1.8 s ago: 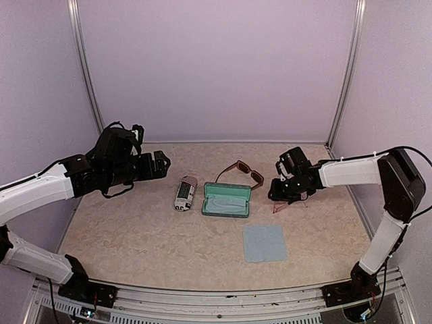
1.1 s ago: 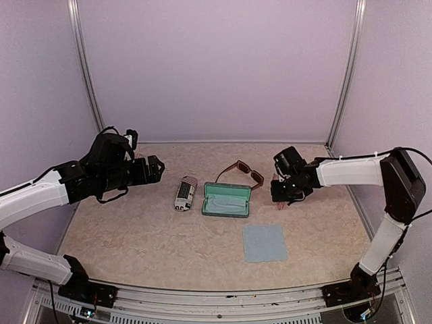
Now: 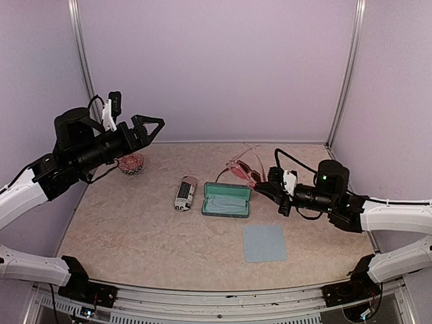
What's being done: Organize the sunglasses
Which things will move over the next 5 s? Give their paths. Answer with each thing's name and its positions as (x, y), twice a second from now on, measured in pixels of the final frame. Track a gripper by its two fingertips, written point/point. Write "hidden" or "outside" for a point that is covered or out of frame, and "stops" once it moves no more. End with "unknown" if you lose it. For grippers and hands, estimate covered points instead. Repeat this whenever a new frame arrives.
pink sunglasses: (244, 171) (234, 179) (242, 162) (247, 159) (248, 156) (246, 154) (244, 156) (243, 160) (240, 162) (238, 162) (233, 166)
robot's left gripper: (145, 132)/(163, 122) (160, 127)/(171, 114) (189, 136)/(192, 132) (206, 126)/(206, 126) (231, 140)/(231, 140) (240, 142)/(240, 142) (246, 152)/(246, 152) (236, 148)/(236, 148) (248, 165)/(248, 165) (249, 169)/(249, 169) (246, 165)/(246, 166)
robot's right gripper: (255, 188)/(255, 187) (249, 196)/(249, 195) (251, 181)/(251, 180) (257, 180)/(256, 178) (250, 174)/(250, 173) (248, 174)/(248, 173) (248, 175)/(247, 173) (247, 180)/(246, 179) (244, 181)/(244, 180) (242, 181)/(241, 180) (238, 184)/(237, 183)

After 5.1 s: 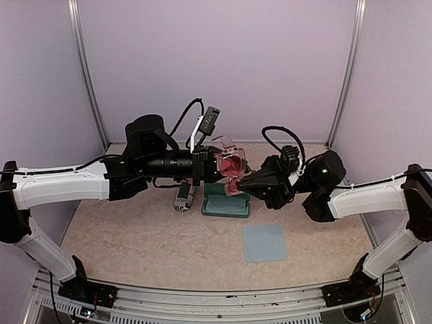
pink sunglasses: (232, 168) (234, 169) (226, 187) (222, 196) (222, 194) (221, 193) (221, 188) (219, 185) (219, 192) (222, 196) (226, 199)
robot's left gripper: (246, 165)/(246, 165) (217, 153)/(217, 153) (196, 136)/(196, 136) (221, 152)/(221, 152) (239, 173)/(239, 173) (242, 179)/(242, 179) (208, 149)/(209, 149) (164, 145)/(175, 142) (135, 148)/(158, 139) (139, 156)/(163, 149) (142, 157)/(167, 153)
robot's right gripper: (239, 184)/(238, 183) (243, 184)/(243, 183) (240, 200)/(240, 198) (236, 205)/(236, 204) (235, 203)/(235, 202) (233, 197)/(233, 196) (232, 189)/(232, 188) (234, 185)/(234, 184) (234, 198)/(234, 197) (235, 199)/(235, 199) (235, 202)/(235, 201)

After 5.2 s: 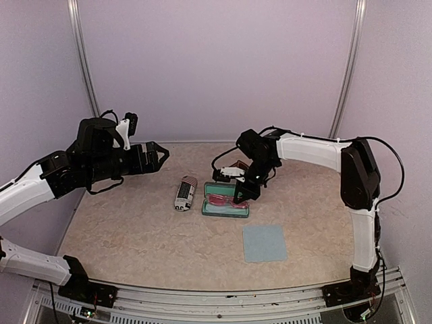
robot's left gripper: (143, 157)/(168, 153) (144, 159)/(170, 155) (146, 160)/(171, 156) (146, 159)/(172, 156) (146, 159)/(171, 155) (143, 151)/(168, 146) (131, 149)/(155, 142) (118, 156)/(143, 150) (114, 161)/(139, 156) (110, 164)/(135, 159) (109, 170)/(133, 165)
robot's right gripper: (236, 202)/(236, 202) (235, 206)/(235, 205) (234, 209)/(235, 206) (233, 205)/(233, 201) (233, 198)/(234, 193) (242, 174)/(245, 167) (248, 145)/(253, 142) (225, 171)/(233, 171) (221, 173)/(229, 173) (219, 180)/(227, 180) (218, 192)/(226, 191)

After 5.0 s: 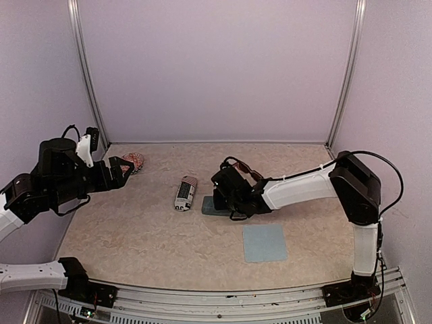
grey glasses case with teal lining: (225, 207) (225, 208) (225, 208) (225, 208) (225, 208) (225, 208) (225, 208) (225, 208) (237, 187) (275, 183) (285, 189)
robot's left gripper: (109, 170)/(133, 165) (109, 172)/(133, 167) (108, 172)/(131, 166) (106, 170)/(130, 165) (108, 168)/(133, 166) (110, 171)/(135, 169) (111, 171)/(137, 169) (111, 171)/(137, 169) (116, 168)/(142, 167) (124, 164)/(150, 163) (124, 163)/(151, 162)
robot's right gripper: (218, 196)/(226, 195) (223, 205)/(232, 203) (226, 193)/(243, 184) (233, 196)/(247, 178) (228, 210)/(231, 188) (226, 216)/(228, 195) (225, 217)/(227, 198) (225, 215)/(226, 201) (236, 195)/(240, 179) (274, 187)/(287, 177) (283, 189)/(298, 186)

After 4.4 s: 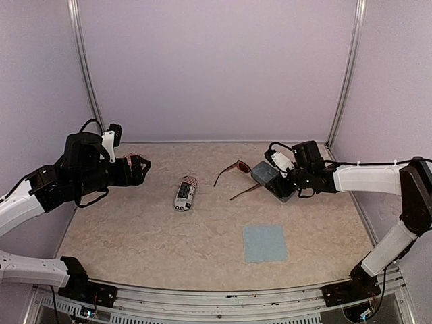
grey glasses case with teal lining: (273, 182) (283, 188) (290, 192) stops
flag-print glasses case: (186, 193) (186, 193) (186, 193) (186, 193) (186, 193) (186, 193) (186, 193) (187, 193) (199, 185) (218, 176) (228, 172)
robot's left gripper: (123, 164)/(149, 164) (125, 164)/(151, 163) (125, 162)/(151, 160) (133, 160)/(160, 157) (159, 163)/(187, 161) (175, 182)/(200, 184) (177, 190)/(196, 193) (179, 190)/(194, 193) (191, 182)/(206, 181) (212, 179)/(223, 172) (225, 168)/(233, 160)
robot's right gripper: (268, 185)/(280, 174) (283, 186)/(299, 182) (282, 190)/(299, 188) (283, 158)/(307, 156) (279, 159)/(298, 157) (281, 175)/(300, 173) (283, 175)/(302, 173) (283, 175)/(301, 173) (273, 171)/(288, 171) (250, 174)/(259, 175) (238, 173)/(245, 176)

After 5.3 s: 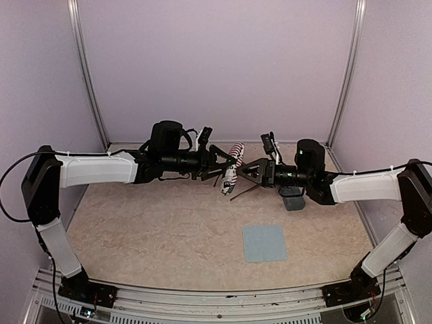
flag-print glasses case: (233, 169) (234, 170) (234, 175) (231, 178) (230, 177) (232, 172) (231, 166) (229, 164) (228, 165) (229, 167) (236, 170)
robot's left gripper: (227, 170)/(235, 162) (229, 171)/(236, 164) (228, 177)/(235, 170) (226, 180)/(232, 172) (227, 176)/(231, 167) (225, 169)/(227, 161) (222, 162)/(221, 154) (219, 160)/(217, 154) (218, 161)/(216, 155) (218, 161)/(216, 157) (201, 160)/(205, 153)
robot's right gripper: (237, 171)/(242, 175) (237, 169)/(242, 173) (237, 175)/(243, 178) (238, 180)/(245, 182) (240, 187)/(250, 190) (243, 177)/(252, 179) (246, 167)/(251, 168) (250, 160)/(253, 162) (238, 163)/(239, 164) (237, 166)/(238, 166) (237, 158)/(238, 158)

